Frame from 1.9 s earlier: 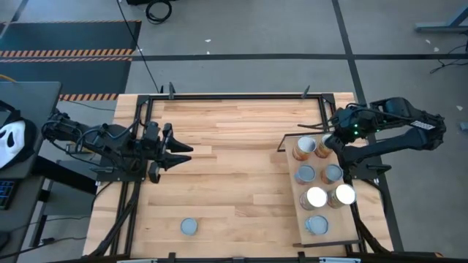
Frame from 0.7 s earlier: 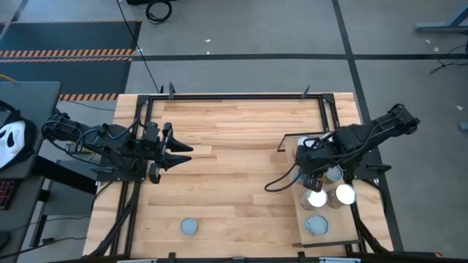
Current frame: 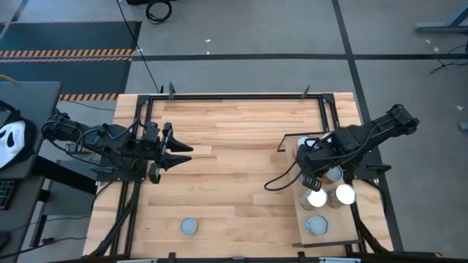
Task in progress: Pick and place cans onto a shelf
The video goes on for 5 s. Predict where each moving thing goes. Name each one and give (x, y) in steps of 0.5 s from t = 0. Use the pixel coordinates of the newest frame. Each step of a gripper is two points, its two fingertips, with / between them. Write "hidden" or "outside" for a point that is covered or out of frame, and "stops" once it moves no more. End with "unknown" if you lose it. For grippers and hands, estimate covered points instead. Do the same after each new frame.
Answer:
robot's right gripper: (309, 172)/(309, 172) (324, 172)/(324, 172) (331, 174)/(331, 174) (329, 173)/(329, 173) (328, 170)/(328, 170) (330, 172)/(330, 172) (330, 171)/(330, 171) (306, 151)/(306, 151) (276, 98)/(276, 98) (258, 107)/(258, 107) (251, 118)/(251, 118)

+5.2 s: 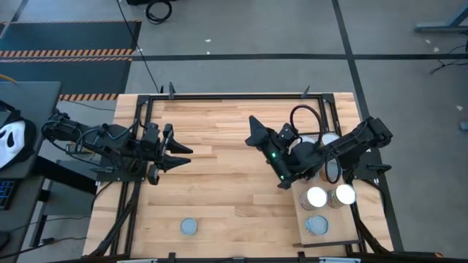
green can with silver lid: (189, 226) (189, 226) (189, 226) (189, 226) (189, 226) (189, 226) (198, 226) (210, 219) (220, 208) (229, 200) (230, 201)
robot's left gripper: (193, 152)/(191, 160) (193, 152)/(191, 160) (193, 152)/(191, 160) (193, 152)/(191, 160) (187, 182)/(184, 189) (166, 239)/(166, 239) (183, 232)/(183, 233) (224, 204)/(224, 204) (206, 193)/(206, 194) (197, 181)/(197, 182) (199, 175)/(200, 175)
robot's right gripper: (251, 116)/(251, 116) (250, 116)/(250, 116) (237, 123)/(237, 123) (213, 166)/(213, 166) (232, 162)/(232, 162) (233, 171)/(232, 168) (242, 174)/(240, 167) (242, 173)/(240, 166) (230, 190)/(228, 181) (226, 210)/(221, 192) (230, 211)/(225, 192)

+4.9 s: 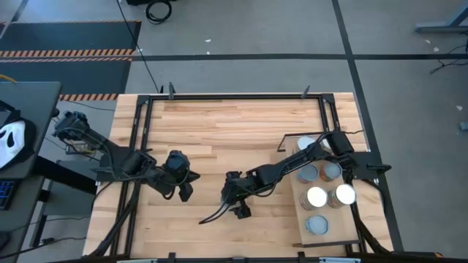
green can with silver lid: (230, 201) (230, 200) (250, 199) (270, 198) (299, 206) (340, 229) (354, 234) (350, 228) (347, 225) stops
robot's left gripper: (199, 176)/(199, 177) (200, 172)/(200, 172) (201, 164)/(201, 165) stops
robot's right gripper: (230, 211)/(225, 192) (230, 207)/(226, 191) (235, 206)/(230, 190) (269, 206)/(259, 190) (319, 221)/(301, 205) (356, 235)/(335, 227) (369, 230)/(352, 235) (356, 221)/(340, 227) (362, 223)/(343, 228) (341, 220)/(324, 199) (332, 188)/(327, 182)

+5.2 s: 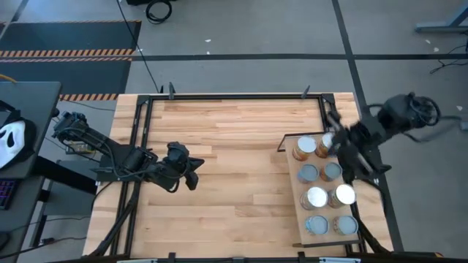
robot's left gripper: (203, 161)/(203, 162) (199, 123)/(200, 123) (190, 107)/(190, 108) (190, 112)/(190, 112) (192, 119)/(192, 120) (194, 125)/(194, 125) (194, 123)/(194, 124) (194, 124)/(194, 125) (194, 124)/(194, 124) (190, 120)/(190, 120) (186, 143)/(186, 143)
robot's right gripper: (323, 161)/(322, 161) (299, 76)/(299, 76) (348, 63)/(348, 63) (364, 82)/(364, 82) (356, 81)/(357, 81) (356, 81)/(356, 81) (373, 88)/(374, 88) (347, 95)/(347, 95) (342, 97)/(343, 97) stops

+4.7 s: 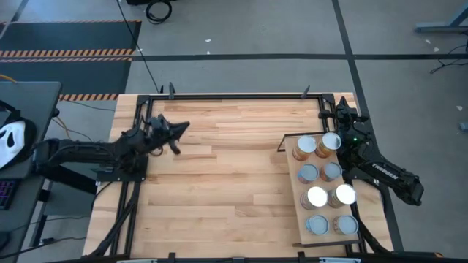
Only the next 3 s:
robot's left gripper: (189, 122)/(189, 122) (177, 153)/(177, 153) (176, 166)/(176, 166) (177, 162)/(177, 162) (181, 160)/(181, 162) stops

